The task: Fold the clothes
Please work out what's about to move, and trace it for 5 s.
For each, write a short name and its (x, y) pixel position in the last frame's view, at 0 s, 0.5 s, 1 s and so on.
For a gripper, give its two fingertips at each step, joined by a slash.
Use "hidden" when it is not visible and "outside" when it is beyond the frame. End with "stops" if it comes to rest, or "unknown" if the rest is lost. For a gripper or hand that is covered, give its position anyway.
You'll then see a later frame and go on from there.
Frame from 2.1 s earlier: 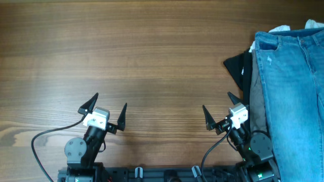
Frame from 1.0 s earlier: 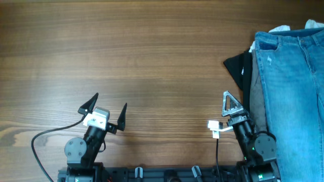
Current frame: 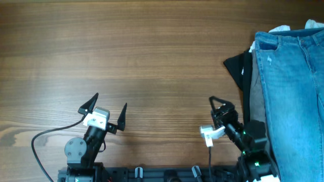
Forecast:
robot's left gripper: (99, 94)/(125, 103) (99, 94)/(125, 103) (99, 94)/(125, 103) (99, 94)/(125, 103) (99, 94)/(125, 103) (99, 94)/(125, 103) (99, 94)/(125, 103) (99, 94)/(125, 103) (99, 93)/(126, 103) (87, 87)/(116, 92) (84, 57)/(113, 55)
robot's right gripper: (212, 111)/(210, 98) (230, 116)/(220, 100) (230, 110)/(221, 95) (202, 91)/(199, 97) (196, 98)/(194, 105) (187, 124)/(197, 111) (200, 120)/(213, 89) (202, 81)/(218, 62) (220, 61)/(245, 54) (231, 74)/(255, 82) (254, 39)/(280, 50)

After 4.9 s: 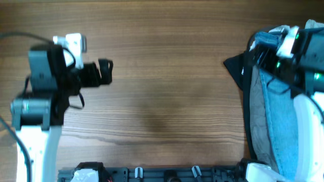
blue denim jeans: (297, 99) (297, 99) (297, 99) (297, 99) (300, 100) (306, 101) (305, 101) (305, 86) (204, 100) (194, 100) (184, 99)
robot's left gripper: (82, 64)/(111, 62) (101, 61)/(126, 60) (104, 64)/(127, 62) (104, 64)/(127, 62) (104, 64)/(127, 62) (103, 64)/(127, 61) (103, 63)/(127, 60) (69, 40)/(96, 35) (11, 48)/(48, 38) (59, 50)/(80, 45) (98, 50)/(115, 47)
robot's right gripper: (251, 48)/(277, 59) (244, 41)/(264, 50) (257, 49)/(268, 54) (253, 49)/(265, 53) (263, 53)/(264, 53) (300, 31)/(303, 34) (299, 33)/(300, 33) outside (88, 56)/(109, 37) (150, 8)/outside (201, 17)/(235, 16)

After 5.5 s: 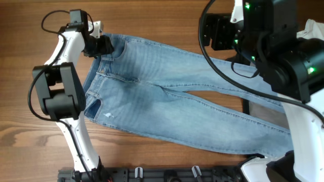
blue denim jeans: (175, 99) (168, 97) (137, 98) (116, 99) (116, 99) (117, 98) stops
robot's left gripper: (104, 50)/(112, 49) (93, 55)/(93, 55) (8, 89)/(13, 79) (23, 51)/(27, 46) (76, 48)/(86, 43) (77, 51)/(94, 46) (56, 72)/(69, 64) (20, 88)/(24, 83) (38, 91)/(43, 85) (58, 90)/(58, 90) (75, 86)/(75, 86)
robot's right gripper: (200, 21)/(234, 20) (201, 20)/(235, 20) (201, 24)/(234, 25) (214, 37)/(225, 39) (212, 60)/(212, 60) (217, 37)/(217, 37) (231, 18)/(239, 20) (238, 14)/(242, 16) (189, 51)/(197, 52) (190, 46)/(197, 47) (189, 45)/(197, 46)

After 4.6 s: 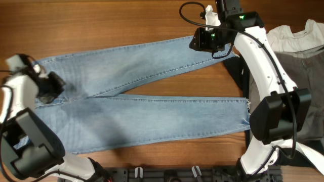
blue denim jeans: (117, 98) (118, 94) (120, 85) stops
robot's left gripper: (63, 89)/(64, 89) (76, 80)/(76, 80) (78, 57)/(79, 56) (52, 53)/(57, 48) (29, 87)/(37, 74) (21, 104)/(30, 90) (13, 134)/(19, 115) (13, 138)/(15, 123) (22, 132)/(24, 122) (18, 133)/(21, 122) (12, 135)/(13, 125)
robot's right gripper: (190, 46)/(197, 47) (189, 44)/(197, 46) (189, 44)/(198, 46) (200, 42)/(210, 47) (212, 52)/(212, 52) (208, 41)/(208, 41) (207, 36)/(214, 38) (221, 45)/(229, 48) (217, 59)/(226, 63) (216, 61)/(225, 65) (216, 61)/(226, 65)

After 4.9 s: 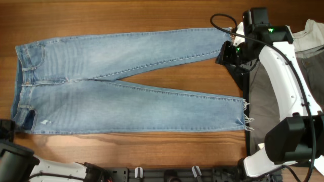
robot's left gripper: (12, 135)/(14, 125) (10, 128)/(10, 128) (8, 124)/(8, 123) (4, 121)/(4, 121) (3, 120)/(3, 120) (3, 120)/(3, 120) (3, 120)/(3, 120) (2, 119)/(2, 119) (3, 119)/(3, 118) outside outside
robot's right gripper: (216, 61)/(226, 65) (218, 61)/(228, 66) (235, 66)/(244, 74) (239, 109)/(244, 114) (235, 123)/(241, 128) (238, 119)/(238, 120) (235, 121)/(238, 125) (231, 118)/(233, 121) (233, 121)/(233, 121) (264, 81)/(265, 81) (274, 59)/(274, 60)

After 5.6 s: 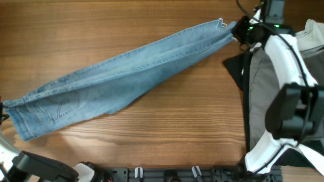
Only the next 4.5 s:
robot's left gripper: outside outside (2, 99)/(2, 98) (4, 102)/(4, 99) (4, 102)/(5, 100) (4, 102)/(5, 100) (4, 102)/(5, 99) (7, 110)/(10, 98) (48, 109)/(48, 109) (46, 113)/(46, 113)
robot's right gripper: (232, 31)/(232, 32) (214, 15)/(228, 25) (219, 27)/(227, 31) (215, 35)/(224, 39) (213, 33)/(220, 36) (219, 33)/(220, 33) (225, 31)/(230, 33) (223, 32)/(237, 37) (208, 45)/(209, 45) (198, 62)/(200, 62)

